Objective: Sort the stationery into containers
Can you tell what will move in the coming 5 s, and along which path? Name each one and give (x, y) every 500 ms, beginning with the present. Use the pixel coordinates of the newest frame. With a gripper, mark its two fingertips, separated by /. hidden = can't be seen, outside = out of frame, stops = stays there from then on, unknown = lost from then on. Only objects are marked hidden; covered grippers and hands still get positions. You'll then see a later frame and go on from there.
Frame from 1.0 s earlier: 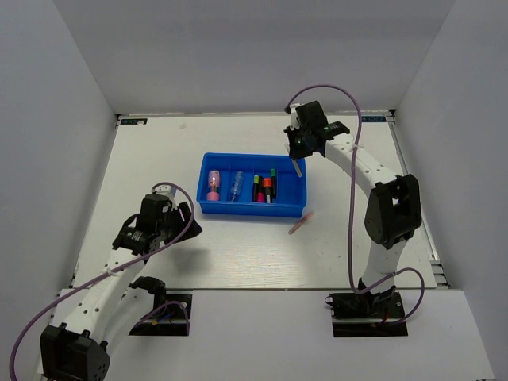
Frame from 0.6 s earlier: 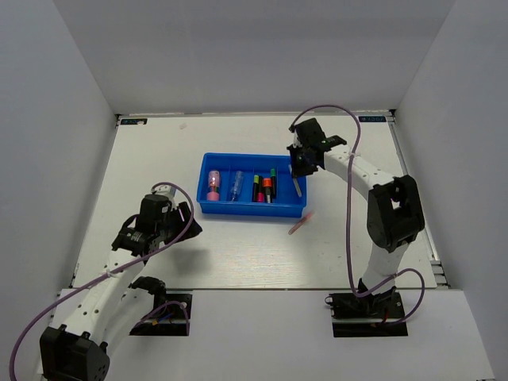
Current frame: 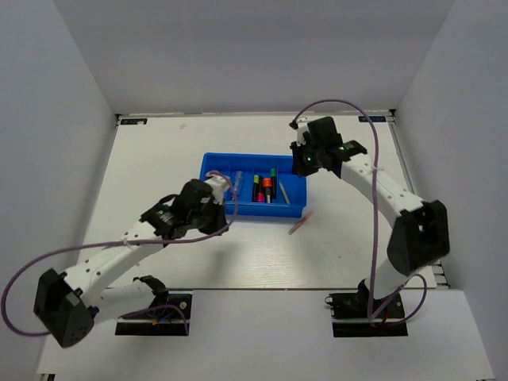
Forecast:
pink pen: (301, 223) (301, 223) hidden hidden hidden hidden (305, 214) (305, 203) hidden hidden (277, 184)
robot's left gripper: (228, 228)/(228, 228) (269, 222)/(283, 233) (295, 219)/(305, 228) (297, 226)/(305, 232) (301, 225)/(306, 230) (303, 223)/(305, 225) (295, 228)/(297, 230) (295, 177)/(298, 178) (283, 169)/(286, 170) (277, 177)/(296, 177) (275, 174)/(302, 181)
robot's right gripper: (292, 171)/(292, 171) (332, 203)/(333, 203) (340, 214)/(340, 214) (341, 213)/(341, 213) (341, 213)/(341, 213) (342, 212)/(342, 212) (343, 212)/(349, 210) (344, 211)/(350, 210) (344, 211)/(351, 209) (340, 213)/(354, 210) (334, 216)/(358, 209)

